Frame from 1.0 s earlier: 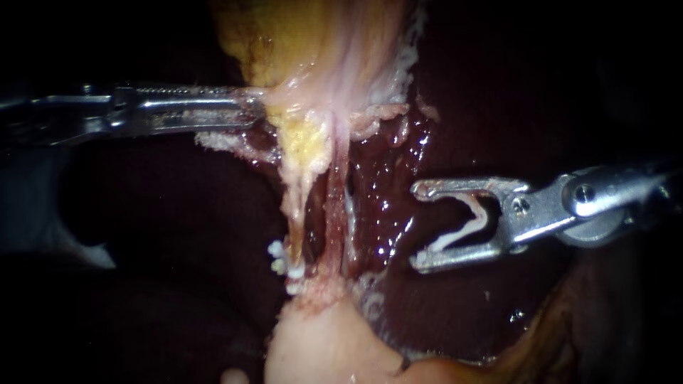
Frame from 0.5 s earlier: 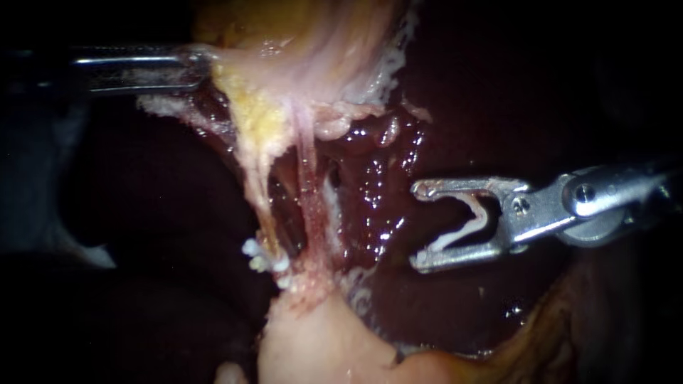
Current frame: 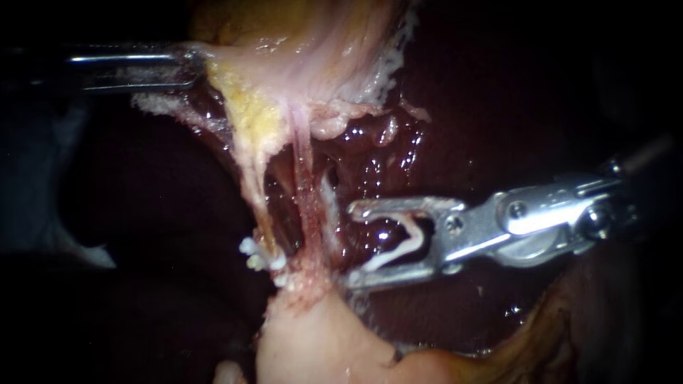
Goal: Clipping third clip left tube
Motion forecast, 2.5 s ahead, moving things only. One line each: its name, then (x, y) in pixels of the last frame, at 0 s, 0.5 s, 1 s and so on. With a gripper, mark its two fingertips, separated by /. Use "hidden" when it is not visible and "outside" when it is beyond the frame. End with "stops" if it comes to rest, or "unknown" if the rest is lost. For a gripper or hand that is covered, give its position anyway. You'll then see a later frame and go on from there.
white surgical clip: (395, 239) (341, 236) (304, 224) (245, 217) (233, 206) (234, 199)
right gripper: (350, 209)/(347, 282) (298, 208)/(289, 276) (264, 198)/(251, 263) (206, 194)/(198, 255) (193, 180)/(177, 237) (192, 179)/(176, 229)

